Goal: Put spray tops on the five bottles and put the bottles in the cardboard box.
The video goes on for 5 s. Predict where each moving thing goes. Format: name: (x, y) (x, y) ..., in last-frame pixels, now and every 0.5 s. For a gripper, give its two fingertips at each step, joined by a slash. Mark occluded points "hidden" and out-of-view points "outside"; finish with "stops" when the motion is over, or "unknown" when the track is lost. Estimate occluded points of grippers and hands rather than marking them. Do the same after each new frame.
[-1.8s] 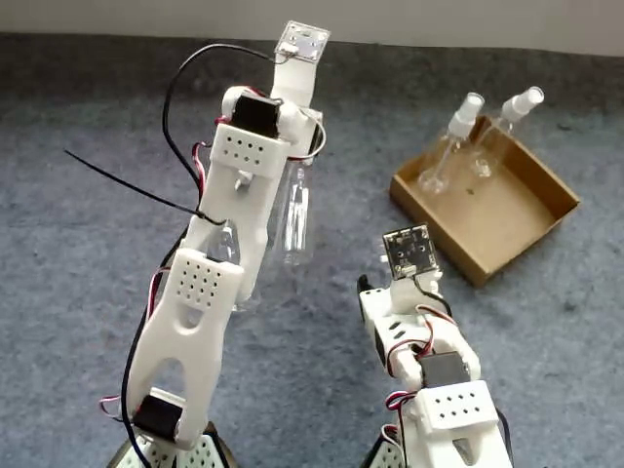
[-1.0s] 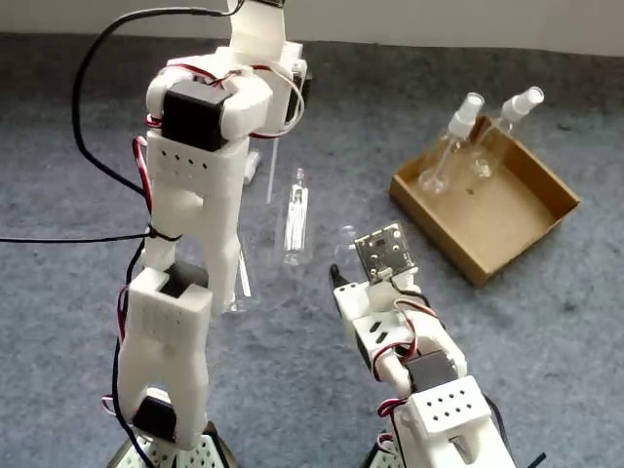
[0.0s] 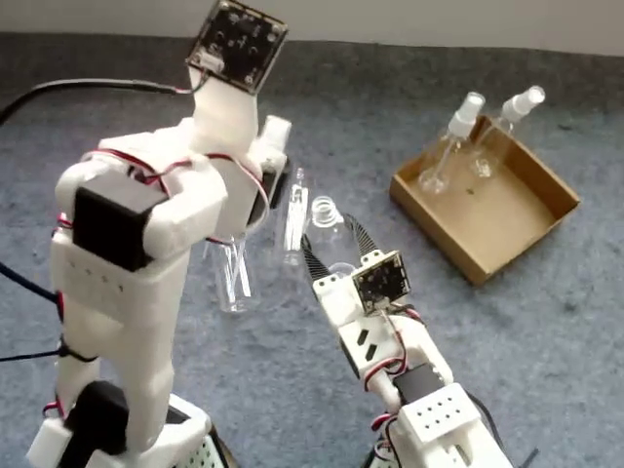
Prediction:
white spray top: (266, 161) (281, 210) (288, 212) (292, 192) (291, 176) (286, 155) (297, 112) (303, 106) (309, 99) (315, 108) (328, 138)
clear plastic bottle: (332, 241) (332, 239) (334, 254) (343, 255) (344, 248) (344, 241) (343, 241) (341, 242) stops
left gripper: (261, 153)/(290, 162) (272, 206)/(300, 215) (276, 205)/(306, 221) (276, 182)/(310, 201) (273, 165)/(310, 183) (264, 144)/(307, 161) (273, 101)/(318, 115) (280, 94)/(325, 108) (287, 88)/(331, 102) (295, 97)/(336, 110) (311, 126)/(347, 141)
right gripper: (303, 234)/(346, 214) (303, 232)/(345, 211) (307, 249)/(348, 229) (316, 249)/(359, 230) (316, 241)/(362, 221) (315, 230)/(363, 210) (314, 230)/(362, 210) (311, 231)/(359, 211) stops

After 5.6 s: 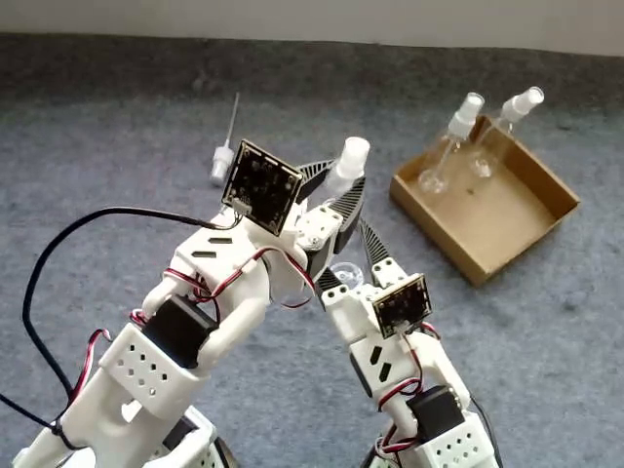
white spray top: (347, 173) (335, 199) (331, 212) (331, 214) (326, 224) (325, 229) stops
left gripper: (335, 160)/(365, 176) (323, 189)/(351, 206) (318, 201)/(347, 219) (317, 204)/(346, 220) (308, 215)/(341, 229) (307, 218)/(342, 232) (307, 219)/(340, 234) (305, 223)/(339, 240) (304, 228)/(339, 249) (297, 233)/(331, 256) (271, 238)/(291, 251)
right gripper: (309, 236)/(357, 215) (307, 243)/(351, 222) (306, 246)/(349, 224) stops

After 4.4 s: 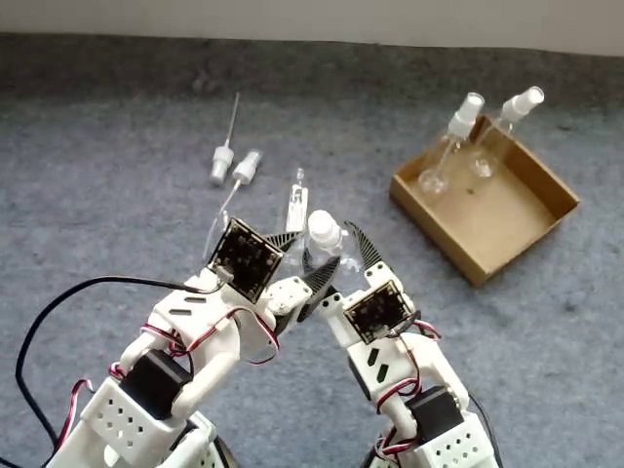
white spray top: (327, 232) (327, 232) (350, 222) (368, 213) (347, 220) (344, 222) (346, 219) (351, 220) (361, 240) (403, 234) (492, 200)
clear plastic bottle: (337, 257) (337, 257) (350, 253) (358, 248) (339, 254) (334, 255) (335, 252) (335, 250) (328, 247) (390, 248) (476, 214)
left gripper: (302, 232)/(339, 256) (277, 237)/(299, 252) (271, 255)/(288, 265) (303, 286)/(315, 295) (316, 283)/(327, 297) (317, 281)/(330, 296) (326, 295)/(339, 310) (321, 289)/(333, 303) (303, 268)/(313, 279) (290, 256)/(298, 263) (290, 256)/(298, 263)
right gripper: (305, 248)/(346, 221) (305, 248)/(346, 221) (319, 239)/(365, 224) (329, 229)/(381, 224) (308, 237)/(361, 229) (304, 236)/(359, 229) (304, 233)/(361, 227) (306, 232)/(363, 224) (308, 235)/(359, 220) (363, 237)/(417, 224) (452, 193)/(503, 192)

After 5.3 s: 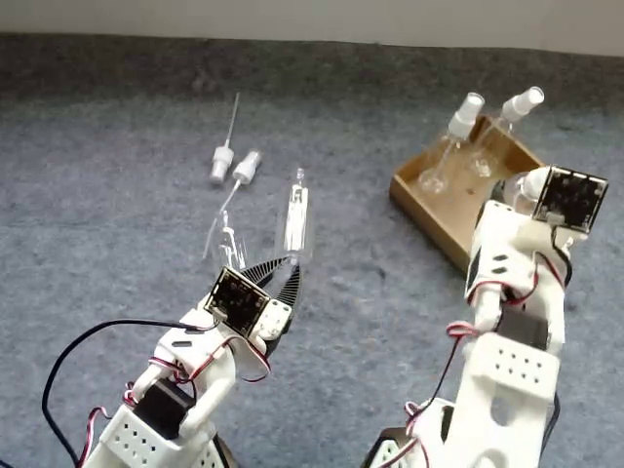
white spray top: (536, 184) (557, 161) (556, 152) (555, 146) hidden hidden hidden hidden hidden hidden hidden
clear plastic bottle: (518, 197) (535, 182) (536, 178) (537, 175) hidden hidden hidden hidden hidden hidden (531, 201)
left gripper: (290, 256)/(298, 263) (290, 256)/(298, 263) (290, 256)/(298, 263) (290, 256)/(298, 263) (284, 254)/(294, 261) (276, 251)/(289, 256) stops
right gripper: (499, 181)/(541, 187) (511, 179)/(553, 186) (513, 173)/(555, 181) (514, 170)/(556, 177) (514, 170)/(556, 178) (513, 176)/(554, 184) (509, 189)/(552, 196) (507, 199)/(551, 204) (507, 199)/(554, 204) (511, 183)/(562, 191) (521, 167)/(573, 176)

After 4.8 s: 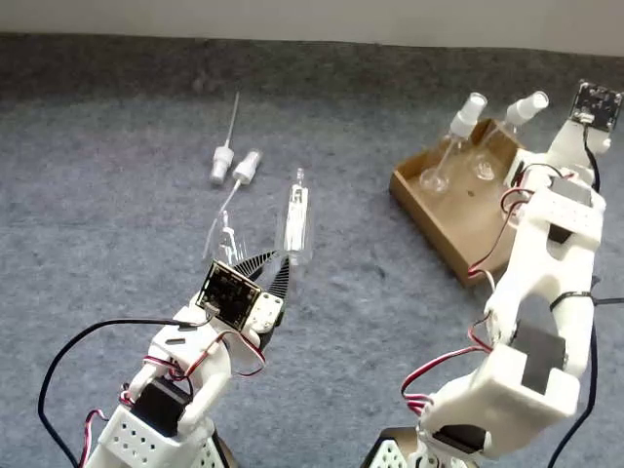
clear plastic bottle: (295, 220) (295, 220) (295, 220) (295, 220) (295, 220) (295, 220) (300, 223) (310, 229) (321, 236) (354, 253) (375, 262)
left gripper: (276, 251)/(289, 256) (276, 251)/(289, 256) (238, 237)/(251, 241) (175, 222)/(189, 222) (151, 216)/(166, 215) (140, 212)/(155, 211) (141, 212)/(156, 211) (143, 213)/(158, 212) (145, 214)/(160, 213) stops
right gripper: (517, 174)/(567, 182) (527, 158)/(581, 166) (506, 150)/(562, 153) (397, 173)/(449, 165) (323, 193)/(366, 179) (290, 197)/(325, 184) (284, 201)/(317, 189) (296, 212)/(328, 202) (308, 223)/(340, 214) (332, 236)/(369, 228) (351, 241)/(388, 233)

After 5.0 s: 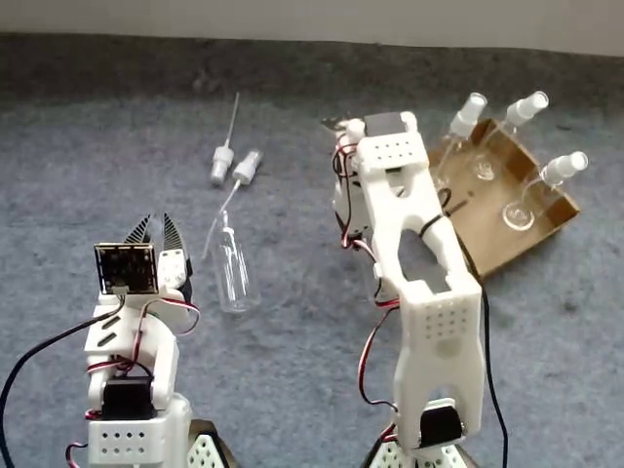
right gripper: (351, 241)/(388, 233) (355, 243)/(392, 235) (354, 244)/(393, 236) (357, 216)/(398, 206) (366, 258)/(409, 244) (364, 281)/(404, 265) (367, 265)/(413, 245) (356, 262)/(398, 246) (360, 267)/(398, 254) (352, 257)/(389, 245) (346, 253)/(384, 241)

